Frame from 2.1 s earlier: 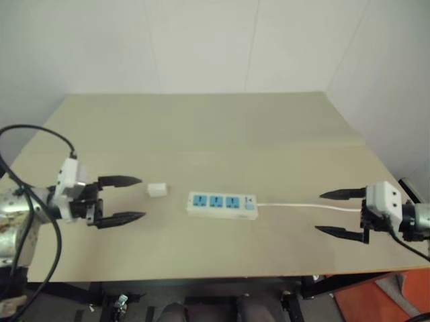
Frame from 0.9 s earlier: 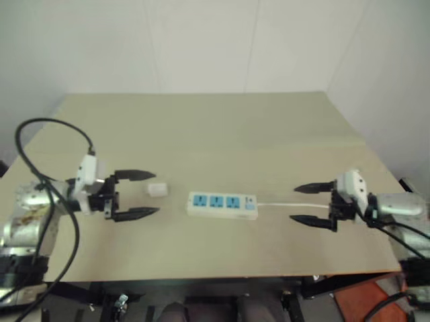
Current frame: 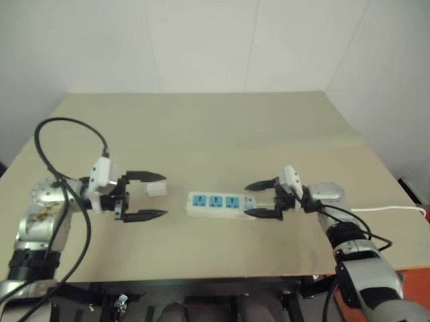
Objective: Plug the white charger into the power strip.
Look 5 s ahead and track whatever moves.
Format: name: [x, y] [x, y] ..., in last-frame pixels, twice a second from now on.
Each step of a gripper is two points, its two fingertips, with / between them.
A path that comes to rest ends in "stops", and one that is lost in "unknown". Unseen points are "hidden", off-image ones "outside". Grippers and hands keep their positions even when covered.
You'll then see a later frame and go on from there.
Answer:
white charger: [157, 190] [156, 190] [156, 190] [155, 190] [153, 190] [152, 191] [152, 191] [152, 191] [155, 189] [177, 180] [208, 176]
white power strip with blue sockets: [222, 206] [222, 206] [221, 206] [220, 205] [219, 207] [218, 211] [218, 211] [218, 211] [218, 211] [218, 213] [212, 220]
left gripper: [167, 178]/[168, 212] [167, 177]/[168, 211] [167, 177]/[168, 211] [168, 175]/[169, 209] [169, 169]/[169, 199] [167, 164]/[163, 187] [159, 178]/[157, 199] [159, 183]/[159, 201] [163, 184]/[163, 197] [184, 172]/[184, 186] [214, 164]/[218, 174]
right gripper: [245, 188]/[243, 212] [244, 191]/[242, 214] [243, 193]/[240, 216] [244, 194]/[240, 217] [244, 196]/[241, 220] [243, 200]/[241, 225] [244, 201]/[241, 225] [244, 201]/[241, 225] [244, 201]/[241, 225] [243, 201]/[240, 227] [237, 206]/[235, 233]

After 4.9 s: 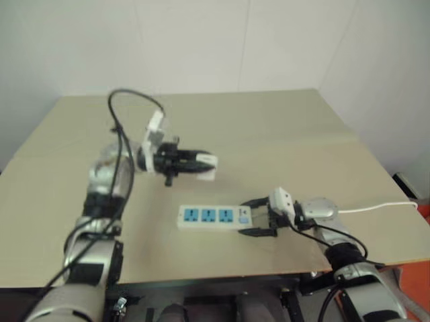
white charger: [206, 167] [212, 194] [217, 216] [215, 220] [215, 220] [217, 223] [217, 224] [215, 226] stops
white power strip with blue sockets: [214, 218] [209, 223] [206, 227] [205, 227] [205, 229] [205, 229] [205, 229] [204, 230] stops
left gripper: [212, 155]/[215, 167] [218, 182]/[221, 193] [223, 205]/[226, 217] [220, 209]/[223, 221] [220, 209]/[223, 221] [223, 212]/[225, 224] [224, 213]/[226, 226] [222, 216]/[224, 229] [221, 217]/[222, 231] [204, 210]/[205, 230] [183, 202]/[183, 229]
right gripper: [240, 205]/[238, 231] [234, 209]/[233, 236] [231, 212]/[230, 239] [230, 213]/[229, 240] [230, 214]/[229, 241] [230, 214]/[229, 241] [230, 214]/[228, 241] [229, 216]/[228, 243] [228, 217]/[227, 243] [227, 216]/[226, 243] [225, 215]/[224, 243]

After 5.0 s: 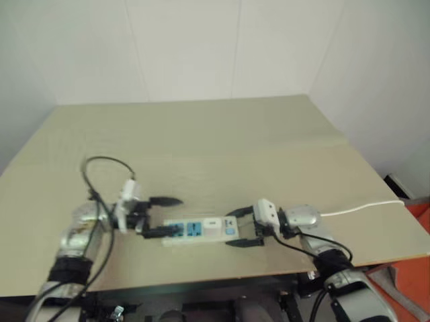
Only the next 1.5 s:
white charger: [212, 227] [219, 225] stops
white power strip with blue sockets: [201, 231] [207, 227] stops
left gripper: [183, 202]/[183, 229] [150, 178]/[157, 203] [139, 182]/[145, 209] [136, 187]/[142, 215]
right gripper: [225, 215]/[224, 243] [238, 211]/[239, 241] [284, 202]/[287, 236] [306, 201]/[310, 237]

